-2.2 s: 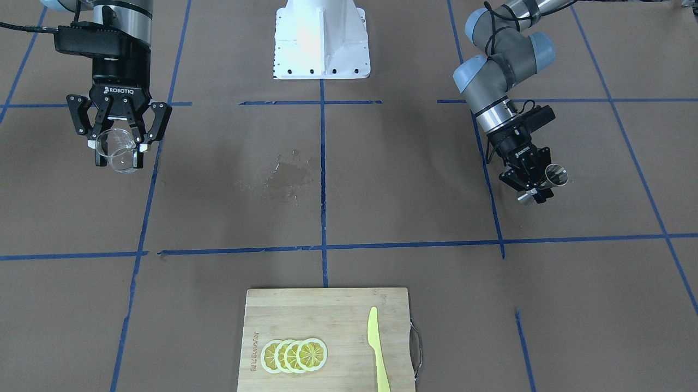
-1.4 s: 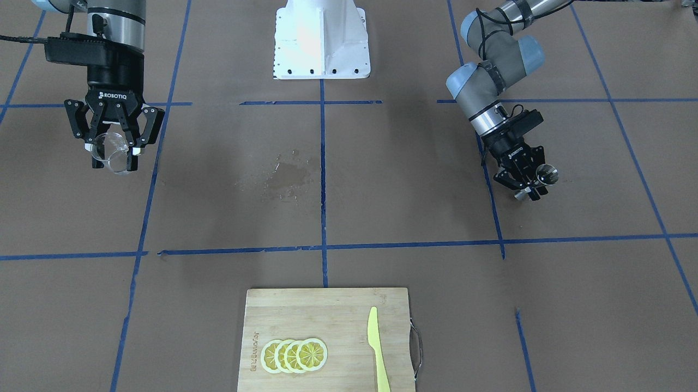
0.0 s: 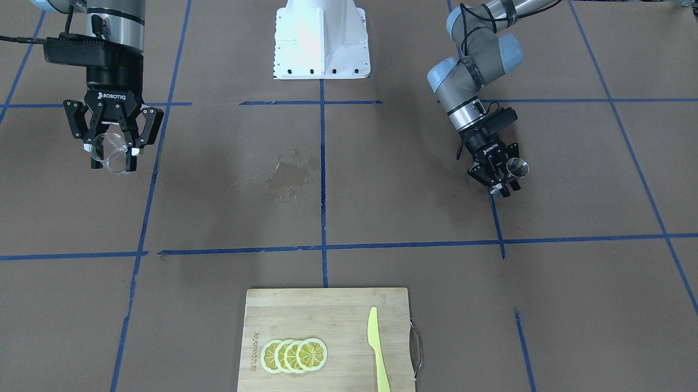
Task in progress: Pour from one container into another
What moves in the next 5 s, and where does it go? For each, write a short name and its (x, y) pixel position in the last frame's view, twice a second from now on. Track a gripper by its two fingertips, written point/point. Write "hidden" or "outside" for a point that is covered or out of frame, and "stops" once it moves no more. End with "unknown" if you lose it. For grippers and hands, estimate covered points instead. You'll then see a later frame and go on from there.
clear glass measuring cup: (112, 152) (112, 152) (112, 154) (109, 159) (107, 165) (115, 164) (125, 163) (131, 162) (136, 162) stops
robot's left gripper: (517, 191)/(509, 196) (521, 186)/(505, 197) (518, 170)/(489, 188) (502, 151)/(473, 169) (492, 136)/(462, 152) (484, 113)/(451, 128) (490, 98)/(450, 110) (507, 95)/(460, 107) (522, 96)/(473, 108) stops
robot's right gripper: (130, 173)/(100, 170) (130, 173)/(100, 170) (130, 173)/(100, 171) (121, 177)/(92, 173) (113, 184)/(88, 178) (126, 180)/(104, 174) (132, 177)/(111, 173) (137, 178)/(118, 173) (142, 177)/(123, 172) (147, 175)/(128, 171) (153, 173)/(125, 167)

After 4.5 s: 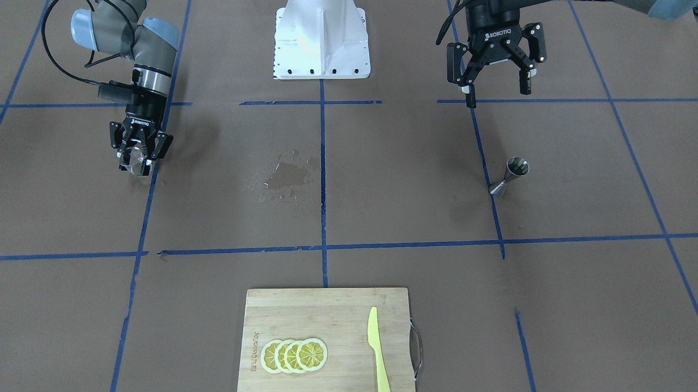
robot's left gripper: (525, 96)/(475, 109) (528, 96)/(478, 109) (528, 95)/(478, 108) (528, 95)/(478, 108) (539, 94)/(486, 105) (577, 98)/(517, 104) (649, 123)/(578, 123) outside outside outside outside
robot's right gripper: (146, 175)/(128, 171) (151, 174)/(126, 168) (157, 167)/(121, 158) (160, 145)/(122, 136) (149, 111)/(107, 102) (111, 106)/(62, 101) (41, 113)/outside outside outside outside outside

